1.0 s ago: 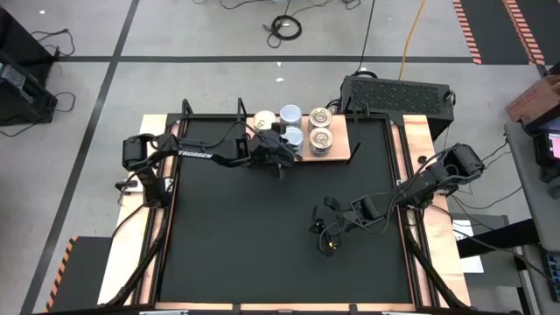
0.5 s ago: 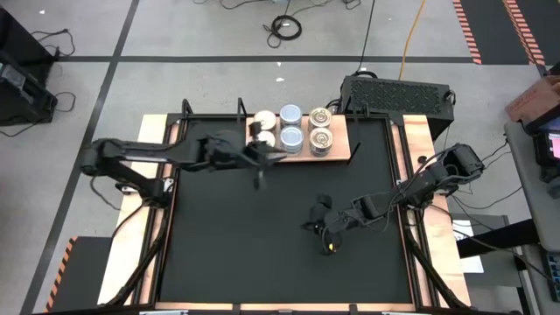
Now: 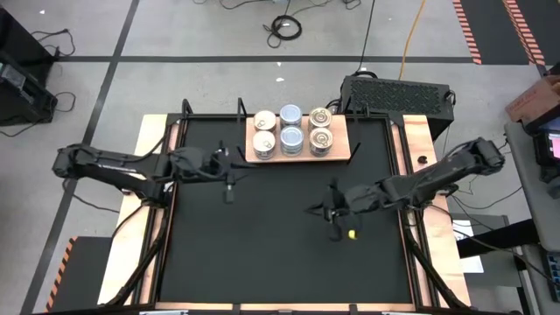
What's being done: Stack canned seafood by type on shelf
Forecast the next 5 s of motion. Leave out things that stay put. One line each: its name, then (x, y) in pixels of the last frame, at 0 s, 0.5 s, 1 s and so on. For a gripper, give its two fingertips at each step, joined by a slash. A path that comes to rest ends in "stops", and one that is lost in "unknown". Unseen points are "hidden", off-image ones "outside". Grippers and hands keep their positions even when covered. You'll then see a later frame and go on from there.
left gripper: (257, 167)/(257, 165) (240, 173)/(240, 171) (231, 179)/(231, 177) (228, 180)/(228, 176) (222, 176)/(222, 172) stops
right gripper: (304, 211)/(304, 209) (325, 200)/(325, 199) (337, 196)/(337, 195) (342, 194)/(342, 193) (347, 189)/(347, 188) stops

